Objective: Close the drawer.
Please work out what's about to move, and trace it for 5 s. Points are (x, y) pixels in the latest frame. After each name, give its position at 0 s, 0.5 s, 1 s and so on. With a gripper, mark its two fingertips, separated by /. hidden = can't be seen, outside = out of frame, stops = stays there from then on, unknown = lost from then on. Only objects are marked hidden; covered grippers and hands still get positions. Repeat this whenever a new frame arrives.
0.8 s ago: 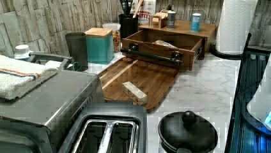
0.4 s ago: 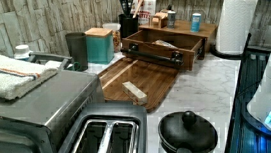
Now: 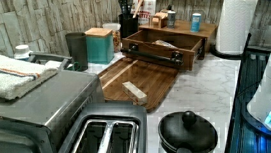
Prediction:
wooden drawer with black handle: (163, 48) (163, 48) (163, 48) (163, 48) (163, 48) (164, 47) (166, 46) (170, 43) (173, 40) (176, 38) (176, 38)
black robot gripper: (124, 16)/(127, 15) (121, 25)/(123, 24) (124, 49)/(127, 49) (129, 59)/(132, 58) (134, 68)/(137, 68) (141, 69)/(144, 68) (148, 64)/(151, 63) (149, 55)/(152, 55) (153, 51)/(156, 50) (157, 48)/(160, 47) (158, 47)/(160, 47)

